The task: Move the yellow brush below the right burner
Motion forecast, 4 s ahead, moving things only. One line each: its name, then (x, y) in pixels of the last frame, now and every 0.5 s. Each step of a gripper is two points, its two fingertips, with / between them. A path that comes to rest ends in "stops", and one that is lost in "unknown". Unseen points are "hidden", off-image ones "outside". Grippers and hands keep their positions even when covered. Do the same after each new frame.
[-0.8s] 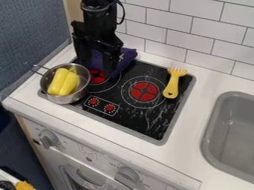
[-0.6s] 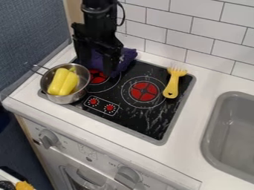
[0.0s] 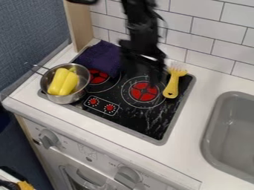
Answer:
yellow brush: (174, 81) (174, 81) (173, 81) (168, 78) (161, 74) (153, 76) (140, 105) (133, 115) (129, 121)
black robot gripper: (129, 79)/(154, 86) (156, 80)/(181, 90) (155, 81)/(181, 89) (153, 80)/(176, 87) (150, 77)/(168, 83) (146, 80)/(159, 86) (133, 106)/(146, 114) (126, 114)/(141, 122) (122, 119)/(138, 127)

